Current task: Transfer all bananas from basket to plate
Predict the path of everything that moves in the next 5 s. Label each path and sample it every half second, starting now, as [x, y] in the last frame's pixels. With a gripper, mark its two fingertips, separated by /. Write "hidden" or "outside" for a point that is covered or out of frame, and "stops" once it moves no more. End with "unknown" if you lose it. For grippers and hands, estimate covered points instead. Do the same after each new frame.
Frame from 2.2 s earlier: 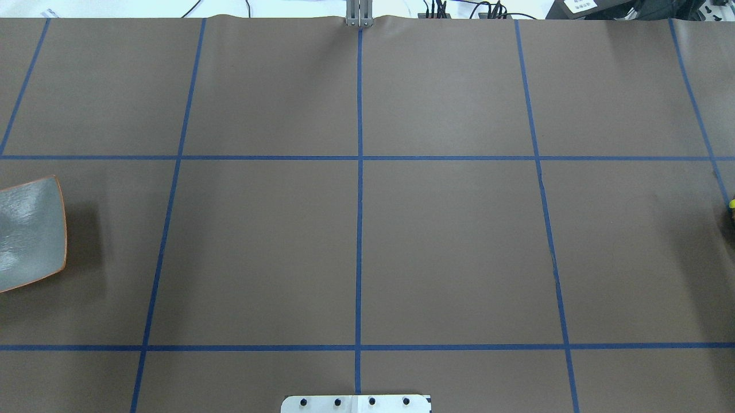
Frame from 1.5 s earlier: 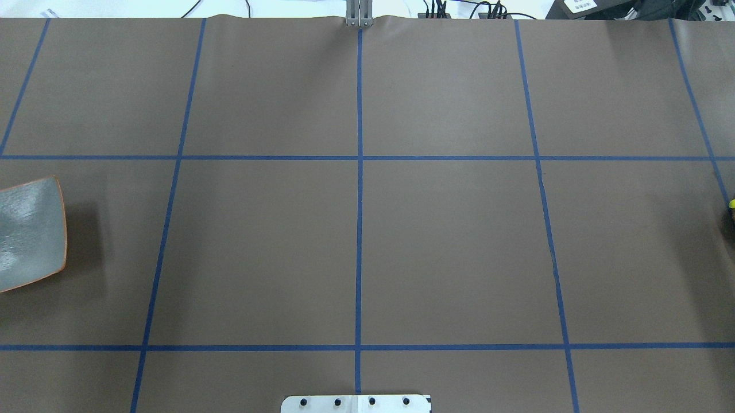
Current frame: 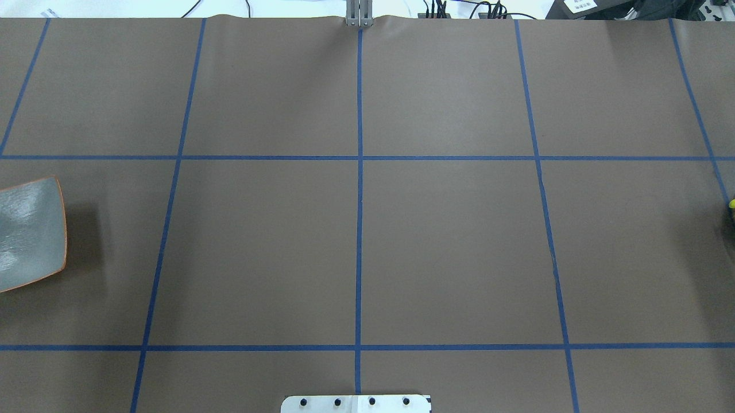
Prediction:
yellow banana: [733, 204] [733, 204] [733, 204] [733, 204] [733, 204] [733, 204] [733, 204] [733, 204] [733, 201] [731, 179] [699, 152]

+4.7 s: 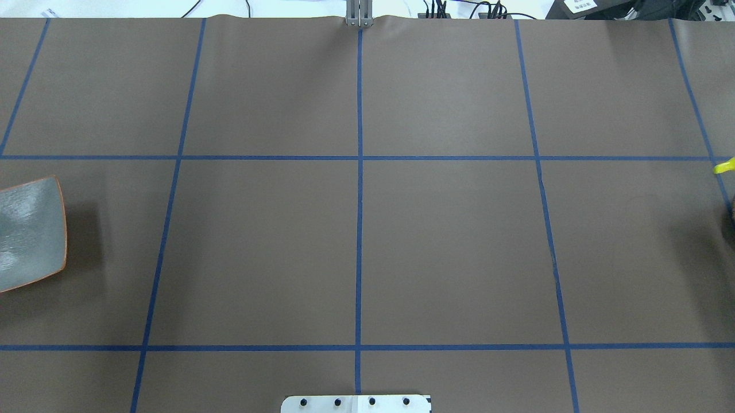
yellow banana: [730, 166] [677, 142] [560, 135] [468, 144] [428, 150] [405, 152] [395, 151] [389, 148] stops
robot's left gripper: outside outside [70, 95]/[110, 87] [207, 99]/[249, 86] [301, 113]/[340, 92] [337, 129]/[374, 105] [357, 141]/[393, 117] [369, 141]/[405, 118] [378, 139]/[410, 119] [389, 136]/[405, 125] [390, 137]/[405, 127]
robot's right gripper: outside [712, 177]/[729, 175] [561, 164]/[578, 165] [457, 178]/[475, 184] [413, 194]/[430, 203] [392, 189]/[408, 201] [382, 180]/[398, 193] [377, 178]/[393, 191] [373, 179]/[389, 192] [373, 179]/[389, 192] [375, 172]/[404, 197]

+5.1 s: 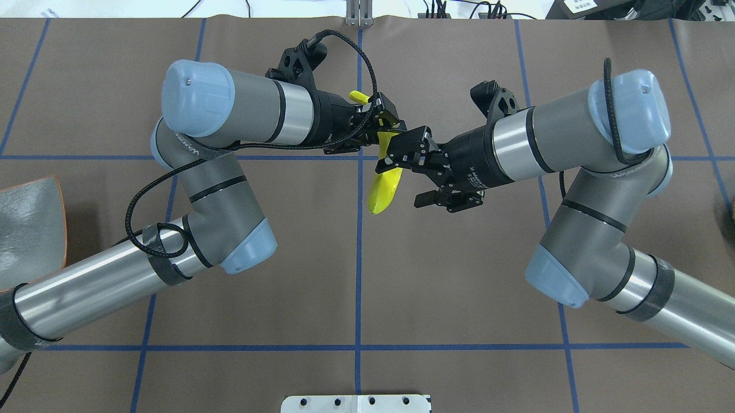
yellow banana: [385, 150] [309, 166] [171, 156] [51, 189] [6, 207] [2, 221] [6, 232] stops
robot's left gripper: [387, 138]/[402, 128] [322, 153]/[335, 144] [184, 143]/[196, 135] [48, 171]/[63, 168] outside/[12, 195] outside/[11, 210] [3, 225]/[21, 223] [1, 227]/[26, 224] outside/[30, 220] outside/[20, 190] [4, 172]/[43, 165]
robot's right gripper: [381, 171]/[413, 200] [424, 164]/[457, 195] [482, 156]/[514, 181] [504, 150]/[535, 173] [507, 149]/[539, 172] [508, 149]/[539, 172] [507, 151]/[538, 173] [506, 153]/[537, 175] [507, 152]/[538, 174] [554, 150]/[588, 167] [689, 160]/[727, 165]

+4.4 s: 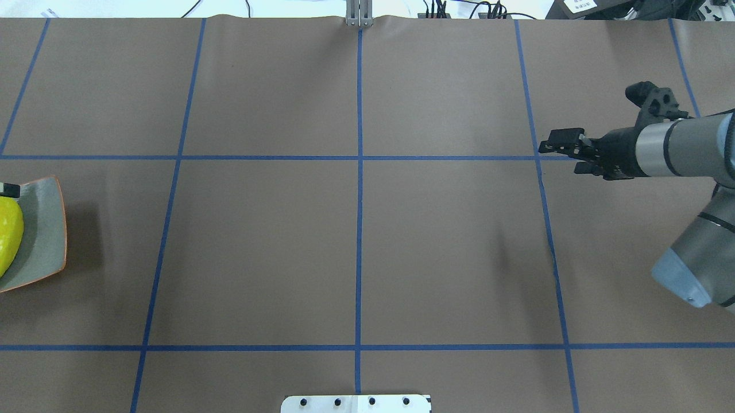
robot's left gripper: outside/[18, 193] outside/[39, 169] [23, 167]/[63, 160] [25, 168]/[65, 161] [24, 167]/[64, 160] [25, 166]/[64, 160] [24, 167]/[64, 160] [23, 168]/[63, 161] [24, 168]/[64, 161] [44, 158]/[83, 149] [123, 136]/[160, 127]
robot's right gripper: [541, 149]/[574, 167] [668, 160]/[706, 166] outside outside outside outside outside outside outside outside [720, 118]/[733, 121]

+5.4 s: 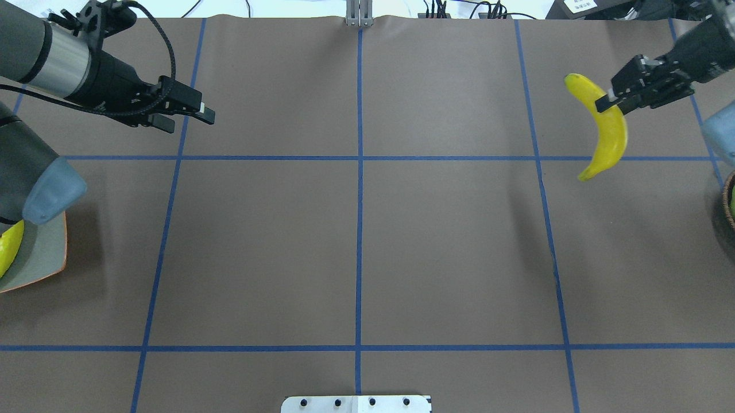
yellow banana: [605, 125] [497, 133] [429, 147] [391, 158] [359, 164] [349, 168] [341, 171] [340, 171] [338, 173] [284, 185] [168, 188]
robot's left gripper: [175, 127]/[212, 119] [227, 121]/[265, 115] [264, 135]/[301, 131] [294, 157]/[330, 155] [308, 171]/[344, 171] [324, 180]/[360, 183] [329, 184]/[363, 187] [331, 185]/[361, 188] [339, 188]/[356, 189] [294, 199]/[309, 198] [175, 191]/[190, 187]
robot's right gripper: [595, 109]/[610, 114] [487, 114]/[505, 121] [425, 131]/[443, 139] [388, 141]/[405, 150] [355, 151]/[373, 161] [340, 157]/[358, 167] [339, 157]/[357, 167] [337, 157]/[356, 167] [336, 153]/[363, 168] [375, 146]/[413, 168] [427, 138]/[461, 160]

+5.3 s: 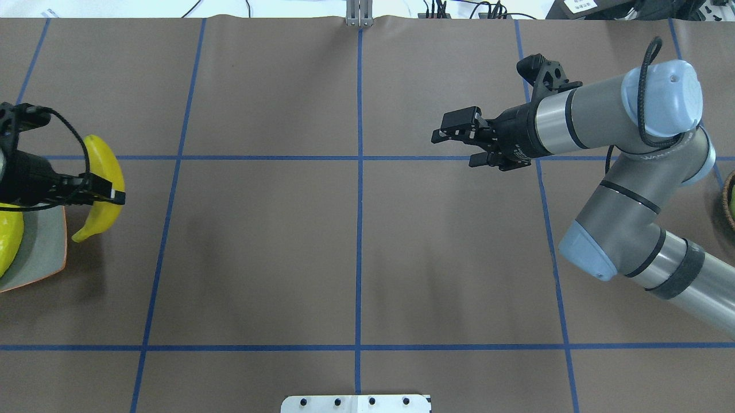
yellow banana: [103, 189] [39, 205] [8, 220] [19, 231] stops
robot's left gripper: [111, 200]/[127, 198] [29, 215]/[48, 216] [7, 229]/[27, 229] outside/[30, 229] outside/[37, 223] [32, 193]/[73, 195] [53, 181]/[93, 180] stops
robot's right gripper: [435, 139]/[469, 160] [438, 139]/[472, 161] [438, 140]/[472, 161] [439, 139]/[473, 161] [462, 133]/[495, 155] [573, 134]/[607, 150] [727, 150]/outside outside outside outside outside

